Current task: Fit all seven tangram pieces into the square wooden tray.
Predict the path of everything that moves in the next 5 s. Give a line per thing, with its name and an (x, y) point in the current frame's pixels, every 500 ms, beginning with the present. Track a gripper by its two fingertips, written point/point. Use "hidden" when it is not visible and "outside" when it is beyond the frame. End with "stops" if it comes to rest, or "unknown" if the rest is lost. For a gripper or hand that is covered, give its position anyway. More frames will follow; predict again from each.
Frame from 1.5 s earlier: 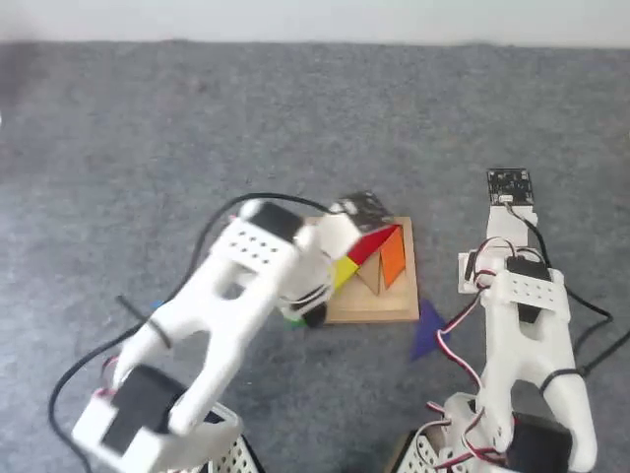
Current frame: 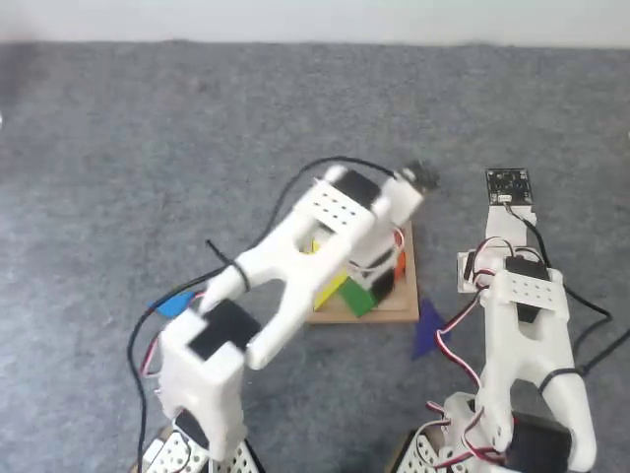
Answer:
green square piece: (357, 297) (356, 297) (356, 297) (357, 296) (358, 295) (361, 292) (365, 285) stops
left gripper: (376, 301)/(346, 278) (374, 296)/(345, 274) (372, 292)/(344, 271) (354, 304)/(331, 278) (333, 320)/(316, 288) (340, 307)/(322, 283) (345, 299)/(327, 276) (338, 277)/(317, 256) (285, 244)/(254, 228) (166, 243)/(118, 231) (160, 273)/(126, 254)
right gripper: (472, 283)/(497, 283) (471, 284)/(496, 284) (470, 285)/(494, 285) (470, 284)/(494, 284) (470, 283)/(494, 283) (470, 283)/(494, 283) (470, 283)/(494, 283) (471, 284)/(495, 284) (462, 289)/(486, 288) (418, 301)/(444, 296) (436, 303)/(462, 300)

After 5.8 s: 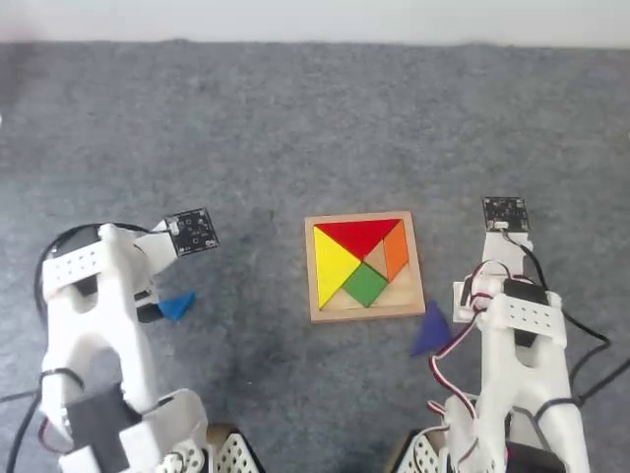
small blue triangle piece: (175, 305) (177, 303) (179, 301) (179, 298) (178, 293) (178, 290) (179, 291) (182, 296) hidden (184, 293) (184, 292)
left gripper: (151, 321)/(140, 291) (163, 322)/(151, 289) (174, 324)/(163, 287) (181, 316)/(168, 284) (185, 301)/(168, 280) (188, 287)/(165, 270) (186, 298)/(157, 272) (201, 313)/(172, 286) (204, 306)/(179, 283) (207, 282)/(183, 264) (171, 297)/(152, 272)

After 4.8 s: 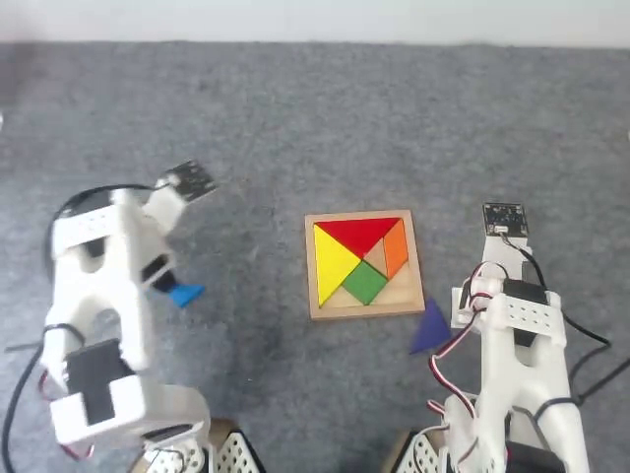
small blue triangle piece: (184, 293) (185, 292) (188, 292) (190, 292) (192, 291) (194, 287) (196, 274) (198, 272) (200, 271) stops
left gripper: (173, 292)/(148, 268) (167, 305)/(159, 278) (175, 310)/(168, 278) (183, 314)/(176, 278) (186, 314)/(180, 278) (191, 304)/(185, 274) (207, 274)/(194, 256) (198, 284)/(188, 260) (190, 295)/(182, 263) (195, 295)/(190, 260) (196, 293)/(191, 258)

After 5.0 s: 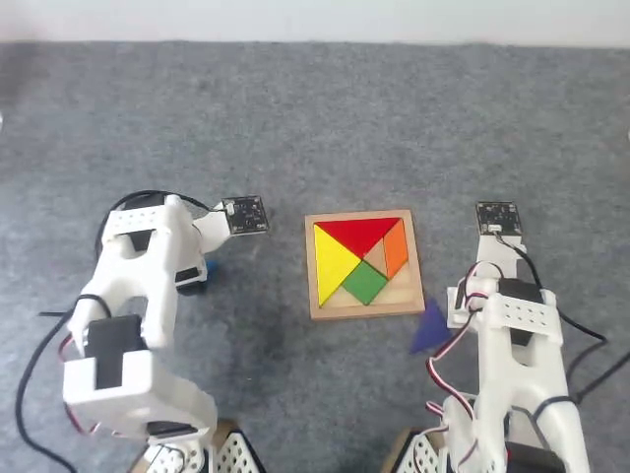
small blue triangle piece: (204, 269) (207, 265) (210, 261) (211, 260) (213, 259) (215, 256) (253, 222) (263, 214) stops
left gripper: (196, 293)/(191, 258) (210, 278)/(201, 253) (218, 268)/(205, 250) (202, 279)/(190, 257) (197, 284)/(185, 257) (208, 279)/(198, 246) (207, 272)/(202, 250) (245, 213)/(227, 202) (275, 214)/(245, 202) (279, 224)/(247, 208) (281, 224)/(249, 209)
right gripper: (461, 310)/(485, 311) (460, 311)/(485, 312) (458, 313)/(483, 313) (450, 315)/(474, 314) (445, 316)/(469, 314) (444, 316)/(469, 314) (444, 316)/(469, 314) (440, 316)/(465, 313) stops

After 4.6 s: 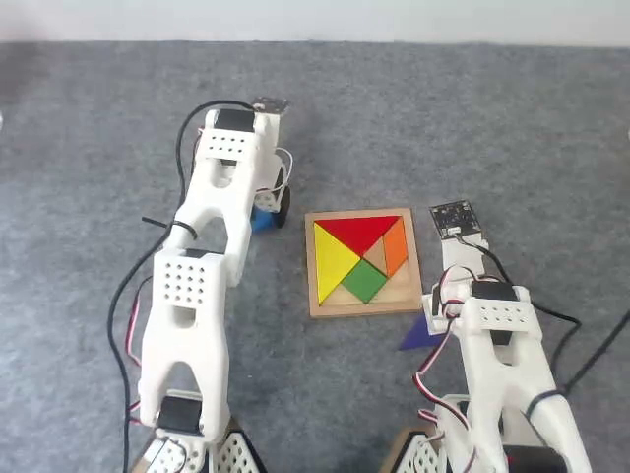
small blue triangle piece: (260, 217) (262, 216) (264, 214) (263, 211) (263, 212) (260, 213) (255, 215) (238, 205) (226, 193) (226, 237) (222, 236)
left gripper: (279, 226)/(247, 209) (282, 224)/(250, 209) (284, 221)/(252, 208) (282, 211)/(252, 202) (290, 216)/(252, 205) (281, 212)/(245, 206) (272, 214)/(243, 207) (254, 200)/(227, 197) (245, 186)/(217, 182) (247, 236)/(217, 229) (242, 235)/(212, 228)
right gripper: (438, 315)/(463, 312) (438, 315)/(463, 312) (438, 315)/(463, 312) (438, 315)/(463, 312) (438, 315)/(463, 312) (438, 315)/(463, 312) (436, 318)/(462, 314) (436, 318)/(462, 314) (439, 313)/(465, 310) (397, 326)/(422, 317) (389, 333)/(417, 331)

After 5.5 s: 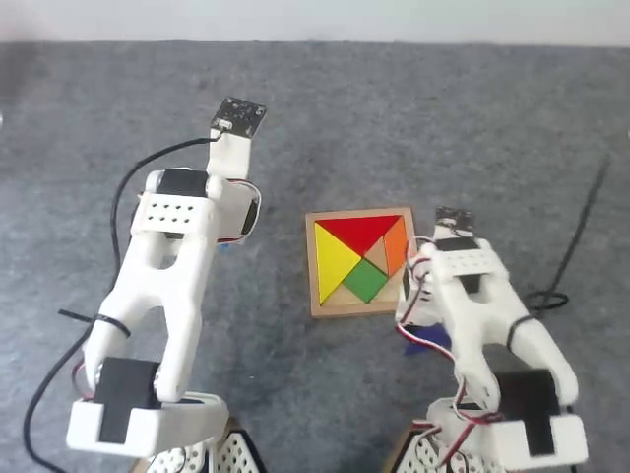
purple triangle piece: (427, 336) (435, 342) (437, 344) hidden hidden hidden (449, 341) (451, 329) (453, 317) stops
right gripper: (408, 321)/(436, 326) (420, 333)/(449, 337) (415, 338)/(445, 341) (419, 346)/(447, 338) (431, 354)/(455, 336) (437, 354)/(460, 335) (446, 348)/(469, 329) (447, 335)/(470, 318) (449, 322)/(471, 306) (454, 296)/(480, 289) (419, 304)/(450, 301)

